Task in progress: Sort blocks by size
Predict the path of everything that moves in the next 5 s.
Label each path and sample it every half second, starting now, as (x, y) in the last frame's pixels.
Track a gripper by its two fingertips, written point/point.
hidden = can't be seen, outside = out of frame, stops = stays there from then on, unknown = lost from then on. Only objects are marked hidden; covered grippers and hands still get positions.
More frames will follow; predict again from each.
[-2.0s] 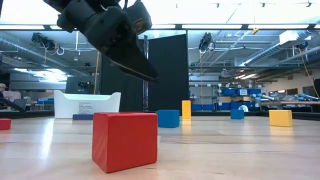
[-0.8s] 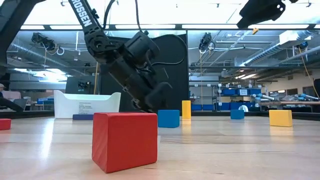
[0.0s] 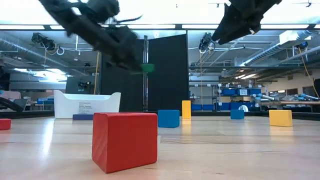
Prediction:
dark green block: (143, 69) (97, 85) hidden hidden hidden hidden hidden hidden hidden hidden hidden
blue cube: (168, 118) (168, 118) (168, 118) (168, 118) (174, 105) hidden hidden hidden hidden hidden hidden
robot's left gripper: (140, 74)/(142, 73) (92, 87)/(94, 87) (85, 88)/(98, 88) (96, 69)/(106, 61) (101, 52)/(104, 39) (105, 64)/(98, 52) (121, 78)/(113, 72) (30, 97)/(26, 100) outside outside (85, 65)/(88, 65)
robot's right gripper: (213, 40)/(219, 43) (201, 36)/(208, 42) (173, 69)/(177, 76) (163, 115)/(172, 114) (166, 111)/(169, 110) outside/(315, 29) outside outside outside/(319, 54) (298, 39)/(278, 51) (195, 12)/(189, 32)

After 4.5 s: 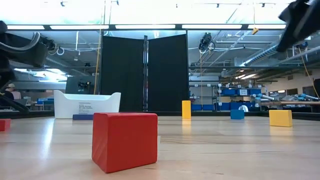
robot's left gripper: outside (85, 65)/(88, 65) (95, 81)/(98, 82) (99, 76)/(110, 72) (100, 48)/(106, 37) (98, 42)/(102, 30) (84, 49)/(81, 37) (15, 76)/outside outside outside outside
robot's right gripper: (298, 39)/(278, 51) (195, 12)/(189, 32) (165, 10)/(154, 42) outside/(153, 39) (107, 142)/(106, 128) (132, 155)/(126, 145) outside/(302, 40) outside outside outside/(304, 47) (317, 39)/(289, 44)

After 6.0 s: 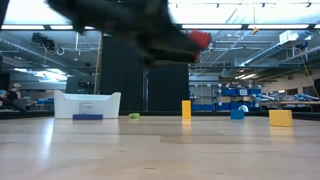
robot's left gripper: (195, 61)/(199, 54) outside outside outside outside outside (224, 50)/(227, 46) (158, 42)/(160, 38) (152, 47)/(154, 43) (141, 72)/(143, 70) (137, 80)/(138, 77)

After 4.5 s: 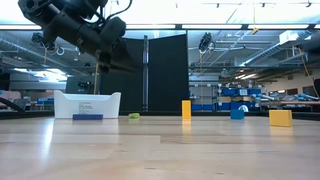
flat lime green block: (134, 116) (134, 116) (134, 116) (134, 116) (134, 116) (134, 116) (134, 116) (135, 116) (135, 116) (138, 96) (114, 70)
robot's left gripper: (141, 72)/(143, 70) (137, 80)/(138, 77) (119, 90)/(122, 90) (109, 105)/(110, 108) (146, 97)/(155, 96) (142, 103)/(152, 106) (134, 105)/(144, 108) (131, 113)/(141, 116) (135, 119)/(143, 121) (154, 103)/(158, 104) (118, 69)/(121, 70)
robot's right gripper: outside outside outside outside (265, 23)/(255, 32) (237, 11)/(233, 18) (232, 7)/(230, 13) (235, 4)/(232, 10) (234, 1)/(231, 8) outside/(227, 5) (217, 0)/(217, 9)

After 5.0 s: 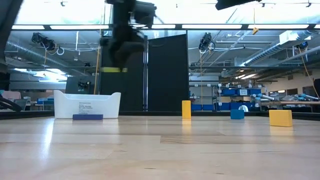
long yellow block: (186, 109) (186, 109) (186, 109) (186, 109) (181, 107) (162, 85) (126, 64) (109, 86) (110, 99) hidden hidden
robot's left gripper: (118, 69)/(121, 70) (90, 89)/(94, 91) (104, 78)/(113, 78) (105, 47)/(112, 40) (97, 41)/(103, 33) (93, 46)/(99, 38) (99, 40)/(106, 30) (99, 40)/(106, 30) (91, 60)/(96, 51) stops
robot's right gripper: (217, 0)/(217, 9) (187, 45)/(195, 45) (177, 79)/(188, 81) (178, 96)/(190, 96) (178, 114)/(189, 113) (147, 82)/(152, 85) (114, 56)/(119, 59) (95, 67)/(104, 73) (117, 56)/(126, 63) (88, 87)/(99, 90) (89, 105)/(102, 105)

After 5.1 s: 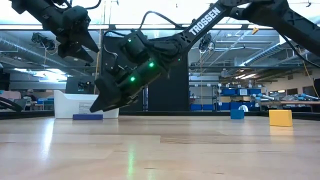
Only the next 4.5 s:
flat purple block: (88, 117) (88, 117) (88, 117) (77, 117) (78, 75) hidden hidden hidden hidden hidden
robot's left gripper: (93, 62)/(98, 52) (95, 60)/(100, 51) (96, 59)/(101, 50) (96, 59)/(101, 50) (106, 46)/(110, 33) (110, 41)/(113, 26) (126, 57)/(132, 45) (196, 96)/(208, 90) (228, 102)/(247, 101) (231, 115)/(253, 116)
robot's right gripper: (90, 107)/(102, 107) (91, 114)/(103, 114) (89, 117)/(100, 116) (87, 118)/(92, 118) (93, 77)/(99, 77) (99, 79)/(112, 80) (163, 52)/(172, 53) (213, 13)/(221, 17) (224, 6)/(232, 9) (225, 1)/(232, 5)

